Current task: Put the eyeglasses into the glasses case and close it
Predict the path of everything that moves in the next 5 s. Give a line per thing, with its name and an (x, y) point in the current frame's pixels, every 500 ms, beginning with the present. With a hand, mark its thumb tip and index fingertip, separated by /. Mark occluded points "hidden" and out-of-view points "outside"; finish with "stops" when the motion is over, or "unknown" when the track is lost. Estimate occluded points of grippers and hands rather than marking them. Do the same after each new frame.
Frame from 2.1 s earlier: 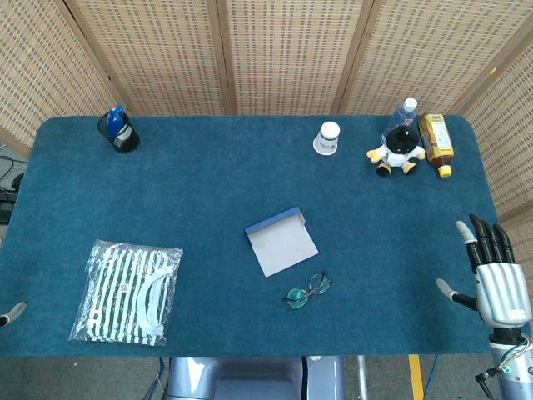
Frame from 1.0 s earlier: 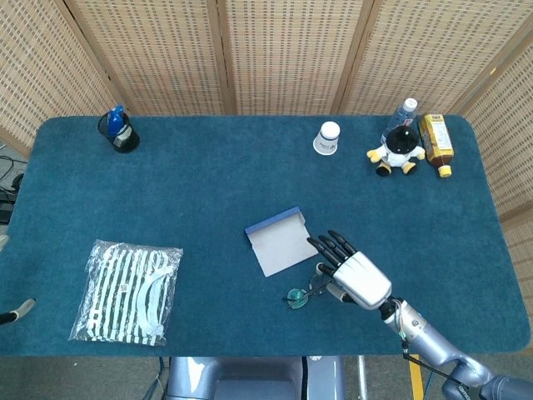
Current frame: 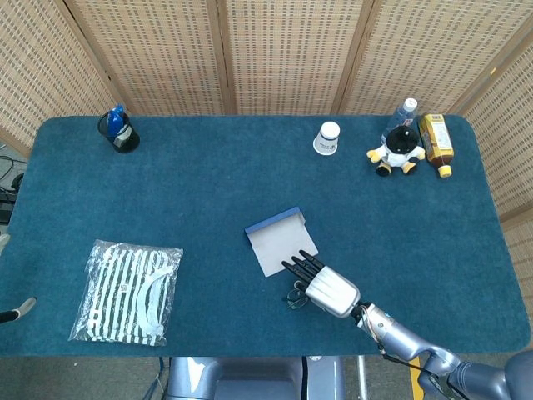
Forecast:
thin-framed eyeglasses: (307, 291) (307, 291) (307, 290) (304, 282) (298, 256) (293, 238) (292, 235) (292, 234) (288, 233) (283, 233) hidden
left robot hand: (36, 298)/(9, 236) (35, 299)/(9, 237) (34, 299)/(6, 237) (33, 299)/(5, 236) (31, 296)/(1, 234) (29, 292)/(0, 231) stops
right robot hand: (304, 292)/(296, 284) (303, 293)/(295, 286) (304, 290)/(299, 285) (302, 282)/(296, 277) (295, 257)/(289, 252) (289, 237)/(283, 230) (288, 235)/(281, 228) (287, 234)/(280, 228) (280, 235)/(273, 228) (271, 237)/(261, 226) (273, 232)/(261, 214)

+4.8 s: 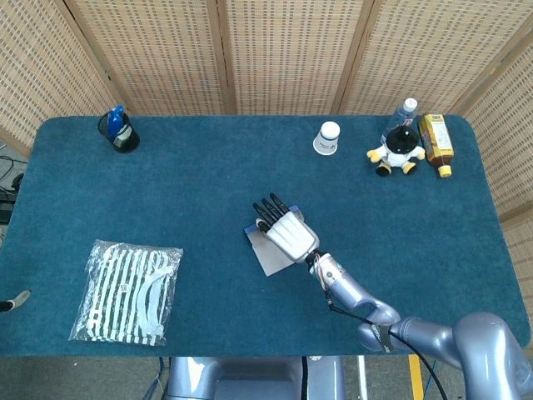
thin-framed eyeglasses: hidden hidden (284, 237) (284, 238) (290, 248) (294, 255) (294, 255) hidden hidden (286, 251) (286, 251)
blue folding glasses case: (281, 241) (281, 241) (281, 241) (282, 242) (286, 250) (288, 256) stops
left robot hand: (30, 291)/(0, 230) (30, 290)/(0, 229) (31, 290)/(0, 229) (32, 290)/(1, 229) (33, 292)/(3, 230) (33, 293)/(4, 230) (34, 294)/(7, 231) (36, 294)/(9, 232) (38, 295)/(13, 233) stops
right robot hand: (269, 237)/(257, 222) (280, 226)/(266, 203) (279, 226)/(262, 200) (281, 232)/(266, 208) (303, 237)/(289, 216) (307, 244)/(287, 211) (295, 268)/(268, 233) (295, 270)/(269, 236) (296, 266)/(273, 232) (305, 257)/(281, 214) (297, 260)/(270, 217)

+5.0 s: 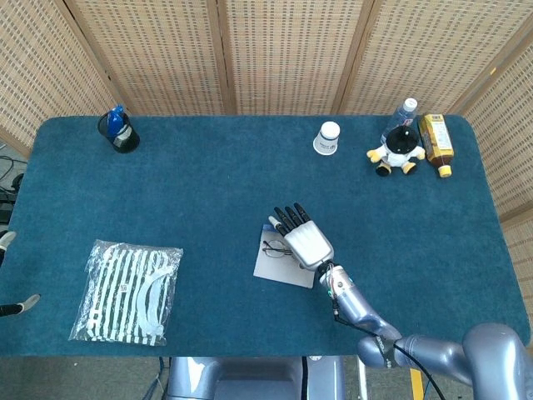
thin-framed eyeglasses: (286, 251) (286, 251) (289, 245) (293, 243) (295, 242) (295, 242) (295, 242) (295, 242) (295, 239) (296, 233) (296, 231)
blue folding glasses case: (288, 256) (288, 256) (288, 256) (288, 256) (288, 256) (288, 256) (288, 256) (288, 256) (289, 251) (290, 242) (291, 236)
right robot hand: (297, 260)/(270, 217) (289, 256)/(264, 212) (290, 253)/(265, 209) (287, 270)/(261, 228) (286, 288)/(256, 250) (284, 288)/(256, 252) (282, 286)/(256, 252) (281, 284)/(257, 254) (283, 279)/(262, 252) (284, 266)/(267, 236) (287, 255)/(271, 226)

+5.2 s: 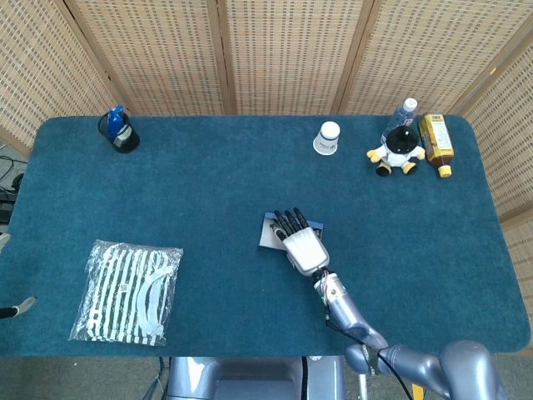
thin-framed eyeglasses: (296, 231) (295, 234) (294, 248) (300, 260) (299, 258) hidden hidden hidden hidden hidden hidden
blue folding glasses case: (291, 234) (291, 240) (293, 254) stops
right robot hand: (288, 252)/(272, 226) (289, 260)/(282, 242) (295, 274)/(286, 255) (303, 274)/(293, 258) (300, 266)/(290, 250) (298, 261)/(284, 239) (299, 259)/(271, 219) (306, 272)/(275, 232) (299, 269)/(273, 234) (301, 270)/(276, 234) (311, 274)/(282, 227)

